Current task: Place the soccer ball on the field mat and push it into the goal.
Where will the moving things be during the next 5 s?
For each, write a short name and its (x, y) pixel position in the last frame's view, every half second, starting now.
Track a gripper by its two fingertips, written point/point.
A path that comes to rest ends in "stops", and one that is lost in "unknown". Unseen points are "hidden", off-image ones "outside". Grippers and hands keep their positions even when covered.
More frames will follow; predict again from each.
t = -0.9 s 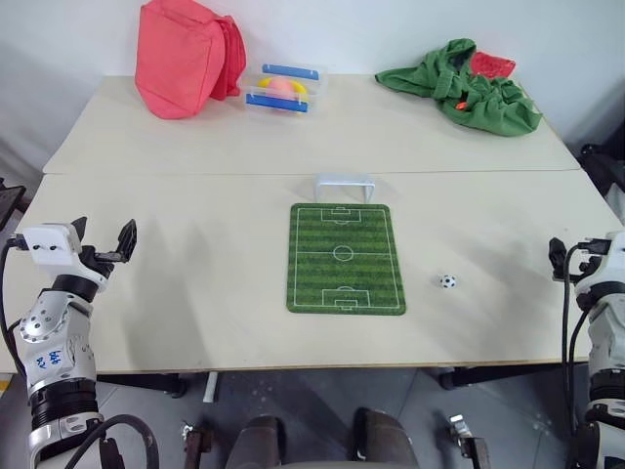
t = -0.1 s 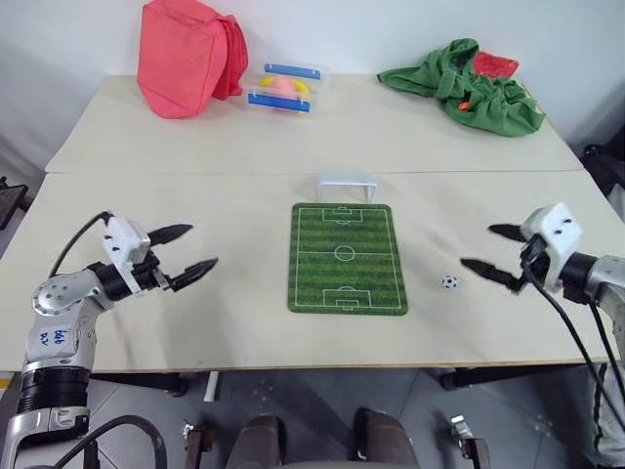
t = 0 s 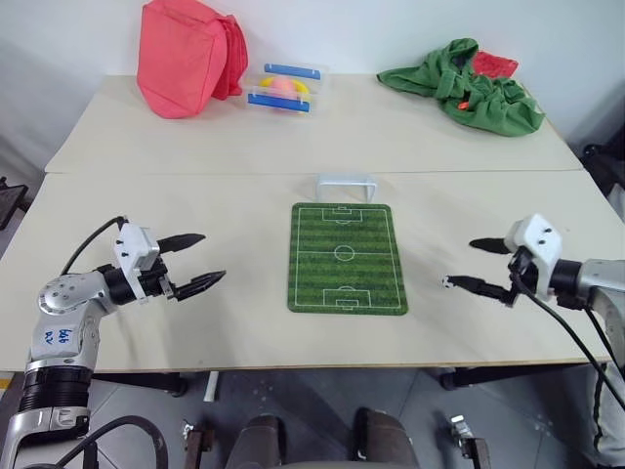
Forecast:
small black-and-white soccer ball: (448, 281) (447, 280) (445, 280) (380, 280) (348, 288) (340, 291) (339, 291) (338, 288) (336, 288) (335, 270) (329, 203)
left gripper: (206, 236)/(227, 272) (216, 249)/(234, 284) (219, 252)/(237, 288) (235, 267)/(245, 309) (233, 277)/(243, 321) (230, 276)/(241, 319) (231, 270)/(242, 314) (236, 264)/(248, 307) (238, 265)/(248, 310) (235, 263)/(245, 308) (229, 256)/(241, 299)
right gripper: (468, 243)/(446, 278) (447, 262)/(434, 294) (437, 272)/(432, 288) (369, 274)/(370, 289) (338, 281)/(339, 297) (329, 285)/(332, 301) (327, 283)/(331, 304) (327, 257)/(331, 281) (336, 292)/(337, 301) (327, 270)/(327, 275) (352, 168)/(352, 173)

